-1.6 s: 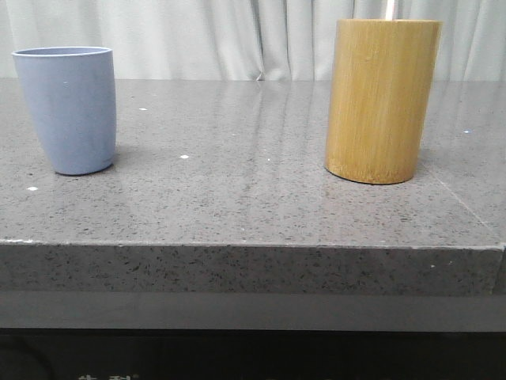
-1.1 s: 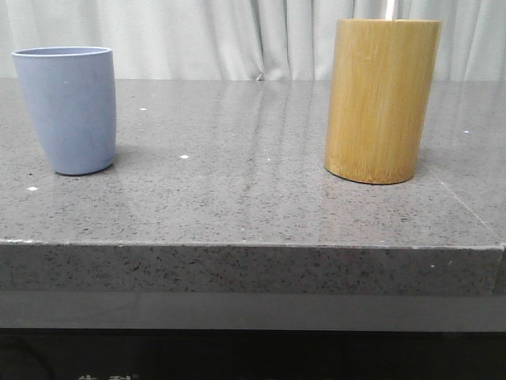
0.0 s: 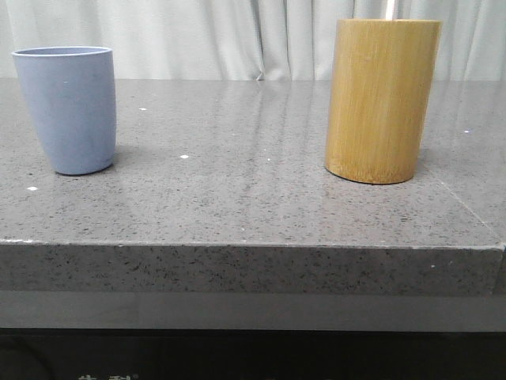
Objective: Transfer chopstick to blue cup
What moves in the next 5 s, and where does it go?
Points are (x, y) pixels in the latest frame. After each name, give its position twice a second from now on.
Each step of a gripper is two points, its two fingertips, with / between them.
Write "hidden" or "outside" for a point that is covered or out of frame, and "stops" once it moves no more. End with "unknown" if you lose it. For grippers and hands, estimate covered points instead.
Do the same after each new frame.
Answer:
blue cup: (70, 109) (70, 109) (70, 109) (70, 109) (70, 109) (70, 109) (71, 91) (73, 69) (145, 72) (241, 93) (244, 109)
black gripper: outside outside outside outside outside (57, 81)/(73, 82) (55, 62)/(71, 64) (53, 39)/(69, 41) (118, 46)/(134, 46) (207, 71)/(225, 69) (213, 89)/(232, 87)

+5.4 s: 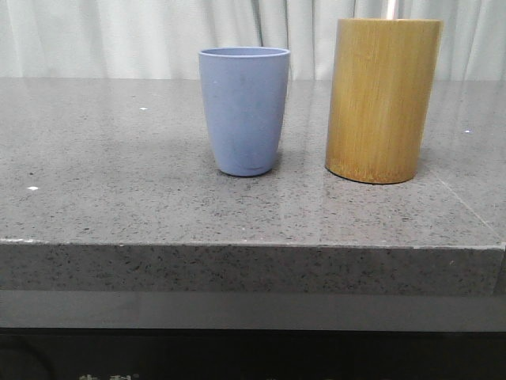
pink chopstick: (387, 44) (387, 44) (387, 44) (387, 44) (387, 44) (394, 31) (404, 13) hidden (253, 28) (228, 40) (221, 44)

